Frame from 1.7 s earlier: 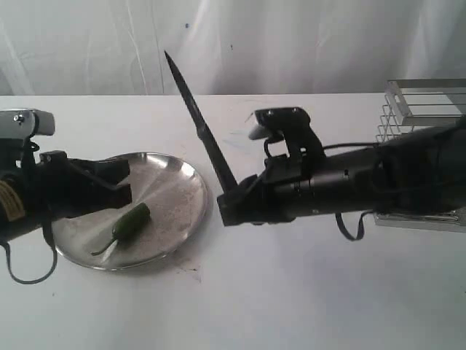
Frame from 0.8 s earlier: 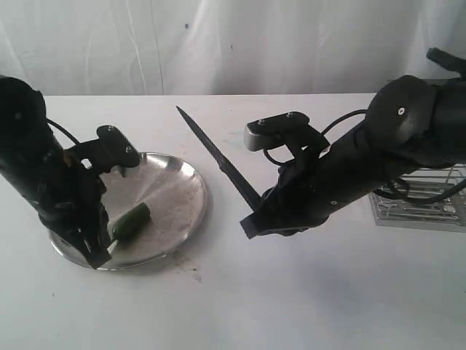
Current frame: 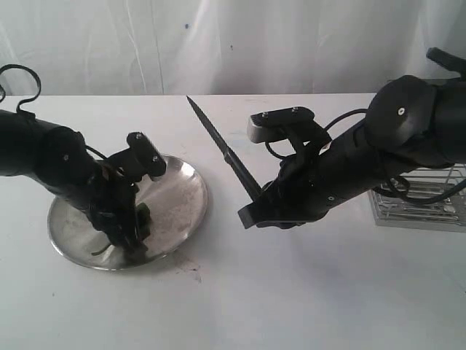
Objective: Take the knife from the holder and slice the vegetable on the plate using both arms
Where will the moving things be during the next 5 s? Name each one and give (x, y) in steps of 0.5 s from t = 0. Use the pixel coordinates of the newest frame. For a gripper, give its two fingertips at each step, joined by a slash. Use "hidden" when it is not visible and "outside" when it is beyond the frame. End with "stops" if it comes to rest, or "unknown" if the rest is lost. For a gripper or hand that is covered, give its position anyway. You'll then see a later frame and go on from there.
black knife: (229, 155) (229, 154) (229, 154) (229, 154) (229, 154) (229, 154) (225, 156) (196, 169) (156, 186) (153, 205) (152, 209)
green cucumber with stem: (130, 223) (130, 223) (130, 221) (127, 217) (123, 212) (120, 208) stops
left gripper: (135, 258)/(145, 246) (127, 243)/(136, 231) (120, 231)/(128, 219) (117, 233)/(125, 220) (113, 235)/(121, 220) (111, 234)/(119, 217) (110, 211)/(119, 193) (100, 148)/(107, 139) (126, 110)/(126, 100) (141, 148)/(141, 139) (142, 161)/(142, 152)
right gripper: (253, 198)/(262, 192) (253, 198)/(262, 192) (253, 198)/(262, 192) (253, 198)/(262, 192) (253, 198)/(262, 192) (253, 198)/(262, 192) (249, 201)/(258, 194) (219, 207)/(228, 200) (167, 204)/(175, 198) (161, 221)/(170, 215) (161, 226)/(170, 220)

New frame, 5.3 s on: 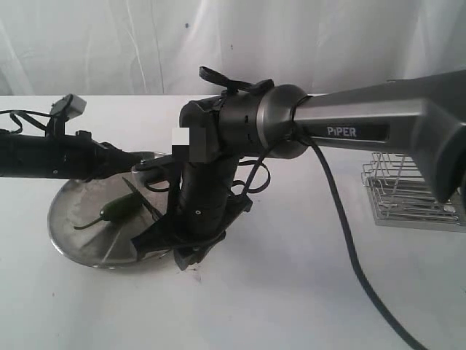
black knife: (152, 209) (152, 211) (150, 214) (149, 214) (149, 214) (149, 213) (152, 215) (159, 221) (161, 224) (161, 225) (162, 228)
green cucumber with stem: (119, 209) (119, 209) (117, 210) (116, 209) (116, 209) (117, 208) (122, 209) (127, 214) (127, 215) (127, 217) (125, 220)
left gripper: (140, 165)/(140, 156) (136, 185)/(133, 173) (141, 185)/(138, 174) (135, 162)/(134, 153) (134, 185)/(132, 175) (129, 183)/(129, 174) (134, 190)/(134, 182) (135, 193)/(134, 184) (139, 186)/(140, 177) (146, 190)/(148, 181) (143, 196)/(144, 187)
right gripper: (161, 226)/(170, 220) (161, 226)/(170, 221) (160, 227)/(169, 222) (159, 227)/(168, 222) (159, 227)/(168, 222) (159, 227)/(168, 222) (161, 230)/(170, 224) (169, 238)/(178, 232) (171, 240)/(180, 234) (172, 241)/(181, 236) (175, 245)/(183, 239)

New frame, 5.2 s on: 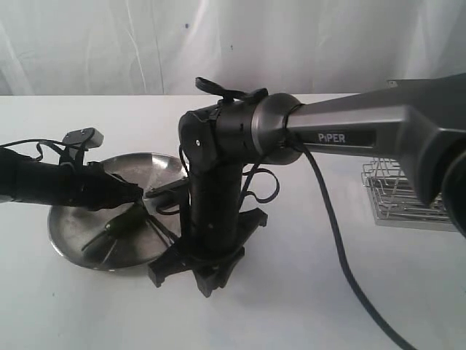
black knife: (162, 229) (161, 213) (159, 197) (162, 189) (182, 216) (170, 221) (153, 221) (157, 222) (160, 223) (157, 221) (156, 221)
left gripper: (141, 198)/(142, 189) (126, 177)/(127, 166) (112, 155)/(111, 143) (104, 138)/(103, 124) (127, 135)/(126, 121) (135, 137)/(135, 124) (136, 146)/(136, 134) (132, 170)/(133, 159) (133, 181)/(134, 170) stops
right gripper: (175, 246)/(184, 241) (174, 231)/(183, 225) (172, 215)/(181, 209) (176, 207)/(184, 202) (199, 234)/(207, 229) (184, 241)/(193, 236) (164, 242)/(173, 236) (169, 244)/(178, 238) (172, 244)/(181, 238) (169, 242)/(177, 237) (167, 243)/(176, 238)

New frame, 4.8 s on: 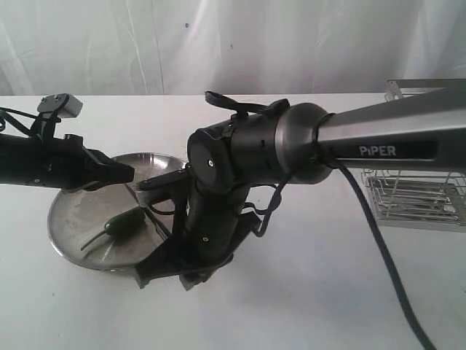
black knife: (156, 220) (156, 222) (156, 222) (154, 223) (153, 225) (152, 228) (152, 231) stops
left gripper: (133, 179)/(134, 168) (133, 179)/(134, 168) (133, 179)/(134, 168) (133, 179)/(134, 168) (134, 183)/(134, 172) (135, 193)/(135, 181) (136, 203)/(136, 191) (140, 203)/(141, 192) (145, 198)/(147, 188) (141, 197)/(142, 187) (130, 203)/(131, 193)
right gripper: (167, 243)/(176, 237) (167, 244)/(176, 238) (167, 244)/(176, 238) (166, 247)/(175, 241) (165, 250)/(173, 244) (163, 252)/(172, 246) stops

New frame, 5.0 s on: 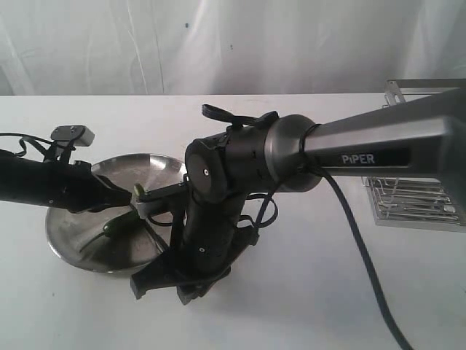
black knife: (151, 233) (151, 233) (155, 233) (158, 233) (161, 233) (161, 235) (162, 237) (167, 240) (186, 230) (194, 220) (192, 177)
green cucumber with stem: (122, 225) (122, 225) (123, 225) (125, 225) (127, 225) (127, 225) (127, 227) (129, 233) (131, 236) stops
round steel plate: (126, 213) (126, 213) (126, 213) (126, 213) (127, 214) (127, 214) (126, 216) (125, 220) stops
left gripper: (130, 203)/(131, 193) (135, 197)/(135, 187) (136, 195)/(136, 185) (136, 192)/(137, 182) (138, 190)/(139, 180) (141, 196)/(142, 185) (141, 208)/(141, 197) (142, 214)/(142, 202) (144, 213)/(144, 202) (146, 147)/(148, 136) (70, 147)/(69, 133)
right gripper: (162, 254)/(170, 248) (162, 254)/(170, 248) (167, 255)/(175, 249) (172, 256)/(180, 251) (175, 257)/(184, 252) (174, 257)/(183, 251) (176, 257)/(184, 251) (185, 258)/(194, 252) (199, 248)/(208, 241) (203, 234)/(212, 227) (213, 199)/(221, 192)

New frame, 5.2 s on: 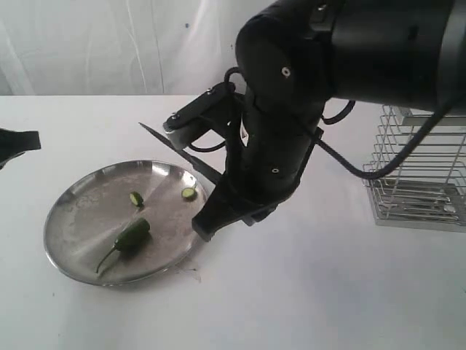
black knife: (191, 160) (170, 144) (156, 204) (152, 219) stops
cucumber slice: (136, 198) (136, 198) (135, 199) (130, 202) (126, 204) stops
left gripper: (40, 147)/(38, 132) (48, 178)/(47, 161) (50, 180)/(49, 163) (54, 199)/(55, 180) (65, 219)/(67, 200) (78, 222)/(78, 206) (75, 220)/(75, 204) (69, 218)/(69, 202) (65, 216)/(66, 200) outside outside
right gripper: (216, 185)/(225, 178) (180, 166)/(189, 160) (163, 217)/(174, 211) (204, 148)/(216, 141) (253, 69)/(264, 61) outside outside outside outside outside outside

